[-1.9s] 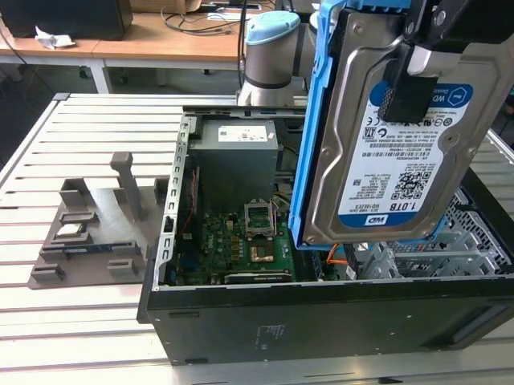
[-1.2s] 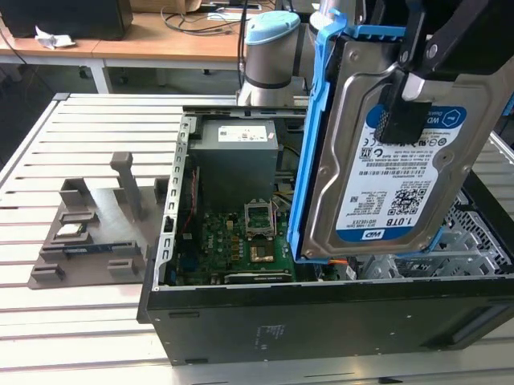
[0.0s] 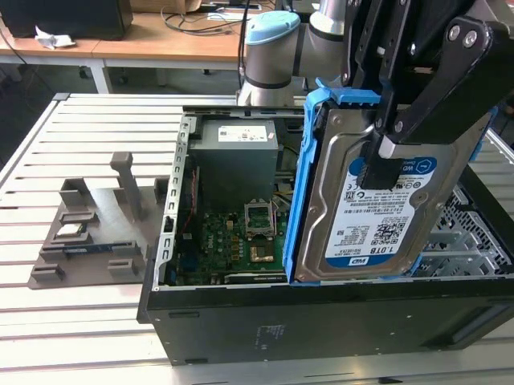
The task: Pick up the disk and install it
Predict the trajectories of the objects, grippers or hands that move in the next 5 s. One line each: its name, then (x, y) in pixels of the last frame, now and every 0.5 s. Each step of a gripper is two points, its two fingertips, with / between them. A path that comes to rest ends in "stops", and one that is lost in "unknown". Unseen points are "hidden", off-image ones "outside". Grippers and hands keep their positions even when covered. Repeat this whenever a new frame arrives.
hard disk in blue caddy: (381, 188) (372, 173) (371, 163) (384, 160) (410, 168) (429, 175) (443, 183) (445, 187) (447, 192) (450, 197) (452, 201)
black robot gripper: (376, 186)/(373, 173) (367, 174)/(364, 162) (369, 166)/(366, 155) (386, 165)/(383, 155) (421, 173)/(418, 163) (444, 181)/(440, 171) (459, 188)/(455, 178) (462, 194)/(457, 183) (465, 199)/(460, 188) (467, 204)/(463, 194) (470, 209)/(465, 199)

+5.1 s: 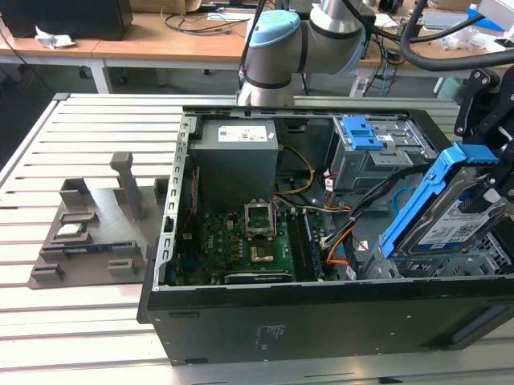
hard disk in blue caddy: (453, 202) (461, 194) (470, 188) (472, 188) (473, 188) (473, 188) (472, 188) (469, 188) (462, 190) (456, 192) (450, 194)
black robot gripper: (471, 210)/(466, 200) (481, 202)/(476, 191) (490, 196)/(486, 185) (493, 196)/(488, 186) (494, 197)/(489, 186) (494, 196)/(489, 186) (492, 195)/(487, 185) (488, 195)/(484, 184) (481, 197)/(476, 187) (473, 200)/(468, 189) (467, 202)/(462, 192)

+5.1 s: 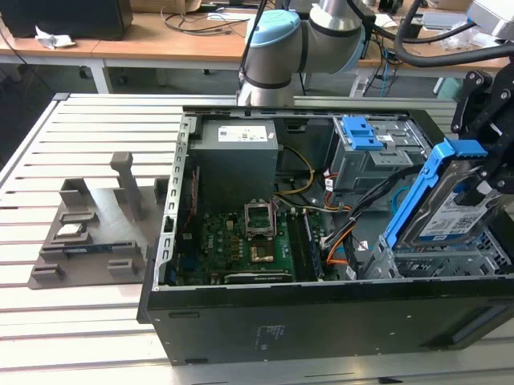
hard disk in blue caddy: (449, 195) (445, 202) (441, 210) (438, 218) (434, 227) (429, 238) (425, 250) (420, 262) stops
black robot gripper: (466, 203)/(461, 192) (462, 210)/(457, 200) (458, 218)/(453, 208) (454, 225)/(450, 215) (451, 228)/(446, 219) (449, 226)/(444, 216) (447, 224)/(441, 214) (445, 222)/(439, 211) (453, 219)/(446, 209) (462, 216)/(454, 207) (461, 214)/(451, 206)

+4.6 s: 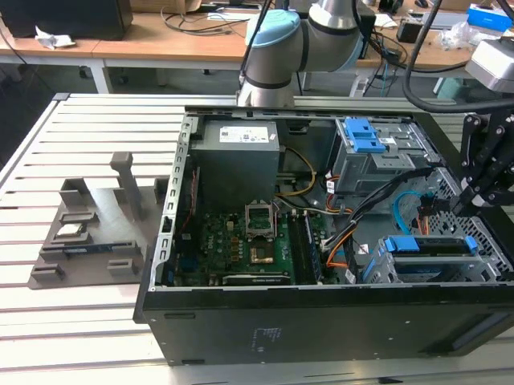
black robot gripper: (464, 215)/(456, 206) (460, 214)/(450, 206) (456, 213)/(444, 205) (452, 212)/(438, 205) (452, 214)/(439, 208) (452, 217)/(441, 211) (452, 219)/(442, 214) (451, 222)/(443, 218) (452, 227)/(444, 222) (452, 233)/(445, 227) (452, 238)/(445, 232)

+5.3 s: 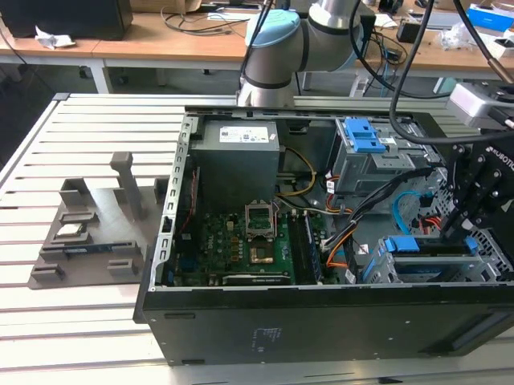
black robot gripper: (452, 241)/(446, 235) (452, 241)/(446, 235) (452, 242)/(446, 237) (452, 244)/(444, 238) (454, 240)/(446, 234) (461, 229)/(453, 224) (467, 219)/(460, 213) (463, 212)/(455, 204) (452, 209)/(441, 196) (441, 205)/(428, 188) (430, 209)/(420, 196)

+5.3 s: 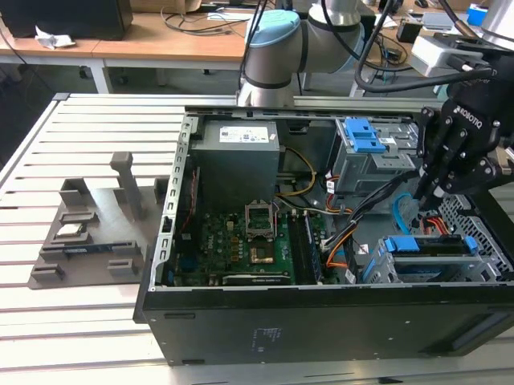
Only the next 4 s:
blue SATA data cable: (407, 209) (409, 214) (411, 217) (413, 218) (415, 219) stops
black robot gripper: (427, 209)/(419, 198) (430, 222)/(422, 213) (432, 231)/(425, 224) (434, 235)/(427, 228) (436, 239)/(429, 232) (438, 243)/(431, 235) (438, 244)/(431, 237) (440, 243)/(432, 235) (441, 233)/(433, 225)

